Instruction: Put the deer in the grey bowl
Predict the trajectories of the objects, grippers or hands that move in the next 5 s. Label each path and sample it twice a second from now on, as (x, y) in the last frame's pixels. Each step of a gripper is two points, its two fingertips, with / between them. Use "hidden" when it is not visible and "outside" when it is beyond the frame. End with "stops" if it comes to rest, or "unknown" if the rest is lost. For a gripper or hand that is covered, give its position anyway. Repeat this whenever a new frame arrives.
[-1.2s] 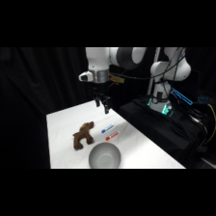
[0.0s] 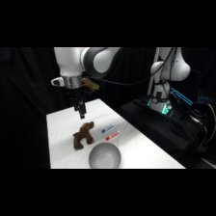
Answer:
brown plush deer: (83, 135) (83, 135) (83, 135) (83, 135) (81, 134) (79, 130) (80, 124) (89, 134) (99, 145) (108, 155) (109, 155)
black robot gripper: (76, 111)/(83, 118) (77, 122)/(83, 129) (79, 129)/(84, 136) (80, 133)/(83, 137) (78, 133)/(80, 135) (77, 128)/(78, 130) (77, 121)/(79, 124) (88, 132)/(90, 134) (98, 142)/(101, 145) (107, 151)/(111, 154) (101, 142)/(112, 149)

